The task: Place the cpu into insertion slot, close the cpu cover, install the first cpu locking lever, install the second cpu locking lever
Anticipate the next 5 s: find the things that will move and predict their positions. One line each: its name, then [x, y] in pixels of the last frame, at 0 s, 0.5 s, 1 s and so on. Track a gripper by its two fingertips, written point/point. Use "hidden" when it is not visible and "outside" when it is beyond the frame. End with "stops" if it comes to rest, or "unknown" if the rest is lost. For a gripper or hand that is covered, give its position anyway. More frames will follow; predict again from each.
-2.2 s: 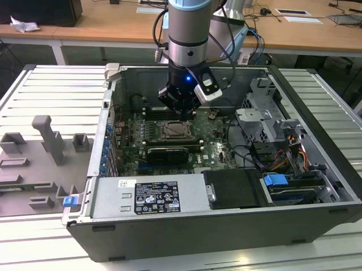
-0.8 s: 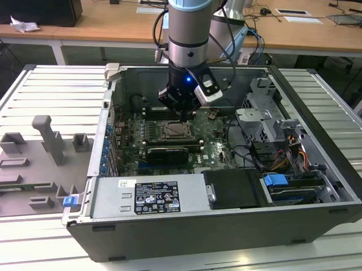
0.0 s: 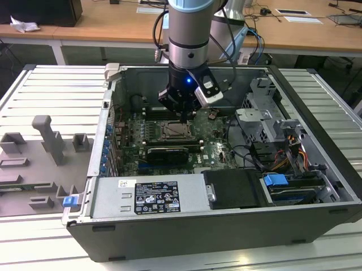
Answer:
gripper: [183, 124]/[183, 124] [184, 126]/[183, 126] [184, 127]/[184, 127] [184, 128]/[184, 128] stops

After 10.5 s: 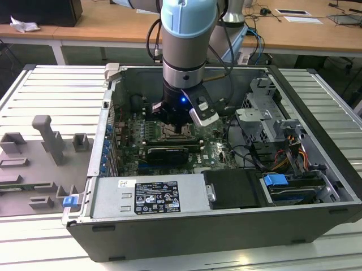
gripper: [178, 134]/[178, 134] [177, 135]/[176, 135] [173, 138]/[172, 138] [168, 138]/[168, 138] [164, 140]/[164, 140] [160, 140]/[160, 140] [160, 140]/[160, 140] [160, 141]/[159, 141] [160, 141]/[159, 141] [160, 139]/[159, 139] [160, 138]/[159, 138]

